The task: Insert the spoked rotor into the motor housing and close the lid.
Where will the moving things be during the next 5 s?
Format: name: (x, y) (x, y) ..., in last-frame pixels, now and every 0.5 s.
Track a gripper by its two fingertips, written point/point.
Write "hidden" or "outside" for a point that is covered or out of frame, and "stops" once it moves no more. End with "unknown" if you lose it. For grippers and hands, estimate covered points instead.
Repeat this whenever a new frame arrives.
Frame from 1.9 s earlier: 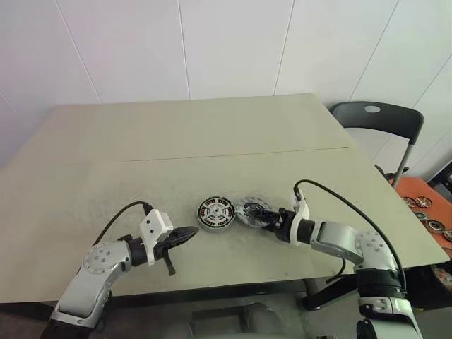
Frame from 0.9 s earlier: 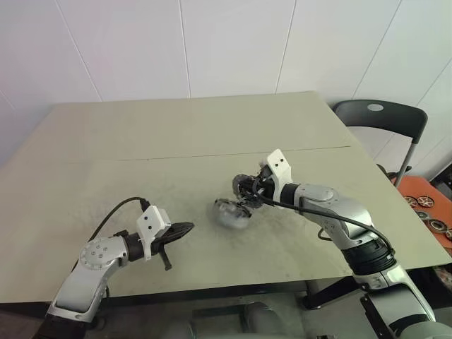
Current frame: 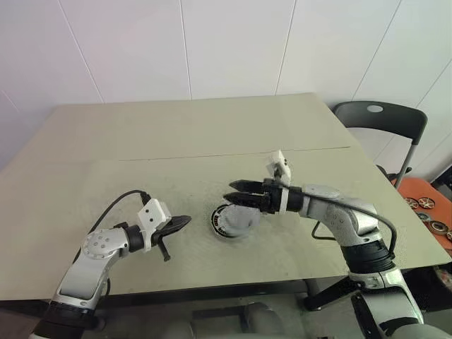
round gray motor lid: (239, 219) (239, 222) (238, 222) (237, 222) (232, 219) (227, 219) stops
right gripper: (223, 196)/(229, 184) (230, 201)/(237, 188) (232, 227)/(237, 204) (229, 230)/(232, 208) (224, 225)/(230, 204) (220, 225)/(226, 203) (218, 223)/(225, 203) (218, 222)/(225, 203) (218, 224)/(226, 204) stops

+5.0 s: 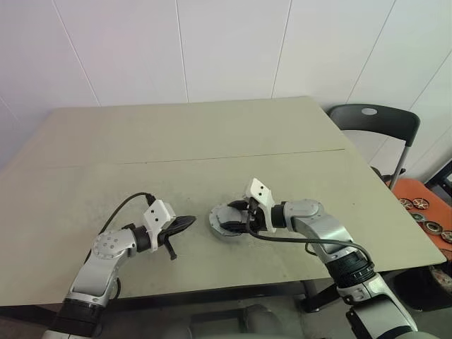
left gripper: (196, 218)/(196, 220) (197, 219)/(197, 221) (197, 218)/(197, 220) (198, 218)/(198, 220) (197, 219)/(197, 221) (198, 219)/(198, 221) (198, 219)/(198, 221) (205, 216)/(205, 218) (230, 209)/(231, 211) (236, 215)/(236, 217) (238, 218)/(238, 220)
right gripper: (220, 225)/(227, 205) (222, 226)/(227, 206) (222, 227)/(226, 206) (223, 227)/(227, 206) (227, 227)/(230, 206) (228, 227)/(231, 205) (229, 227)/(232, 205) (228, 226)/(232, 205) (227, 226)/(231, 205) (227, 224)/(232, 204) (228, 219)/(235, 199)

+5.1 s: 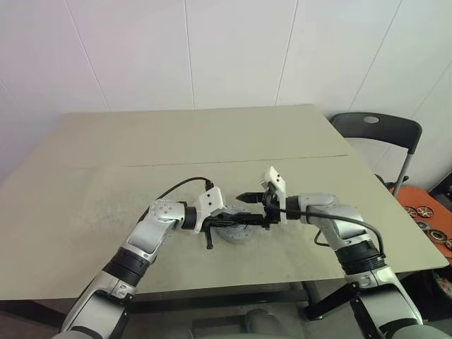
round motor housing with spoked rotor: (234, 226) (237, 226) (235, 226) (234, 226) (228, 227) (217, 228) (214, 229) (215, 229) (217, 227) (218, 224) (210, 208)
round gray motor lid: (234, 222) (237, 222) (235, 222) (234, 223) (228, 223) (217, 224) (214, 226) (215, 224) (217, 223) (217, 219) (210, 204)
left gripper: (239, 218)/(239, 220) (242, 219)/(242, 221) (240, 219)/(240, 221) (237, 219)/(237, 221) (231, 215)/(231, 217) (225, 208)/(225, 211) (221, 208)/(221, 210) (218, 205)/(218, 207) (217, 205)/(217, 207) (213, 203)/(213, 206) (200, 196)/(200, 202)
right gripper: (229, 218)/(236, 198) (243, 188)/(247, 191) (242, 196)/(247, 197) (246, 211)/(254, 216) (234, 214)/(242, 225) (226, 218)/(234, 232) (218, 214)/(227, 229) (223, 212)/(230, 223) (225, 211)/(231, 221) (224, 206)/(230, 216) (217, 191)/(222, 202)

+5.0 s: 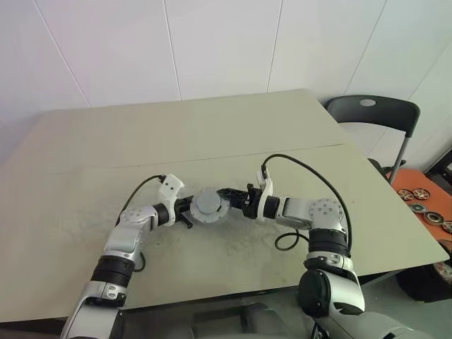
round motor housing with spoked rotor: (210, 208) (227, 177) (228, 171) (225, 171) (222, 175) (223, 175) (215, 173) (182, 170) (155, 176) (144, 178) (134, 181)
round gray motor lid: (210, 204) (227, 173) (228, 166) (225, 167) (222, 171) (223, 171) (215, 170) (182, 167) (155, 172) (144, 174) (134, 177)
left gripper: (200, 196)/(200, 202) (181, 182)/(180, 188) (198, 171)/(196, 188) (217, 169)/(215, 185) (220, 166)/(218, 180) (220, 166)/(218, 180) (211, 164)/(209, 178) (176, 160)/(177, 174) (149, 164)/(152, 177) (140, 166)/(145, 179) (129, 168)/(138, 180)
right gripper: (217, 191)/(222, 202) (237, 165)/(239, 177) (239, 160)/(240, 173) (236, 160)/(237, 173) (232, 164)/(233, 177) (231, 159)/(233, 175) (228, 154)/(231, 172) (224, 152)/(227, 169) (223, 152)/(227, 168) stops

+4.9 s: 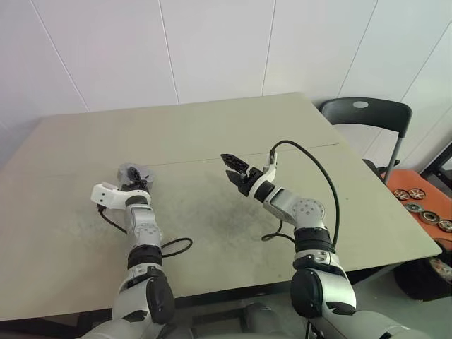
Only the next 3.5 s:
left gripper: (131, 167)/(138, 179) (123, 170)/(136, 182) (105, 180)/(128, 184) (117, 179)/(140, 167) (148, 171)/(173, 173) (163, 176)/(186, 189) (164, 182)/(187, 196) (164, 182)/(187, 197)
right gripper: (221, 155)/(225, 170) (220, 156)/(226, 172) (220, 159)/(227, 173) (222, 163)/(226, 165) (228, 170)/(245, 166) (235, 181)/(252, 168) stops

